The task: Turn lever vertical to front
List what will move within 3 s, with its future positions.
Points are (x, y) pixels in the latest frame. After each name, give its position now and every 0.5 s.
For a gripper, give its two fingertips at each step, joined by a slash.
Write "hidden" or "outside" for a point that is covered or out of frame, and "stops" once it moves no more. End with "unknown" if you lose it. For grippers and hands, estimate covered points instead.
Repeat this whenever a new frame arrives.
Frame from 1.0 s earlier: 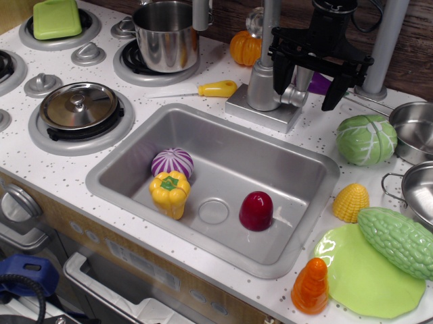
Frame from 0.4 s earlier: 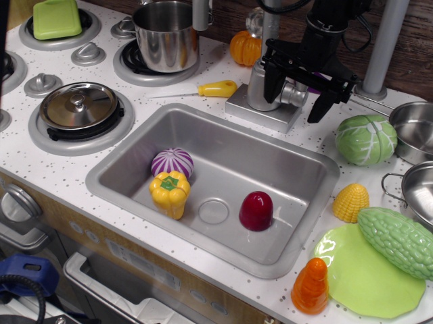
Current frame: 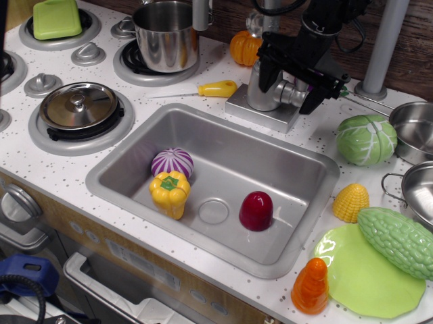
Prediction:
silver faucet lever: (300, 82) (300, 82) (300, 82) (300, 83) (300, 83) (297, 90) (293, 100)
black robot gripper: (264, 92)/(304, 113) (276, 71)/(316, 93) (280, 66)/(320, 88) (287, 73)/(314, 88) (294, 81)/(308, 87) (291, 85)/(304, 90) (281, 87)/(301, 95)

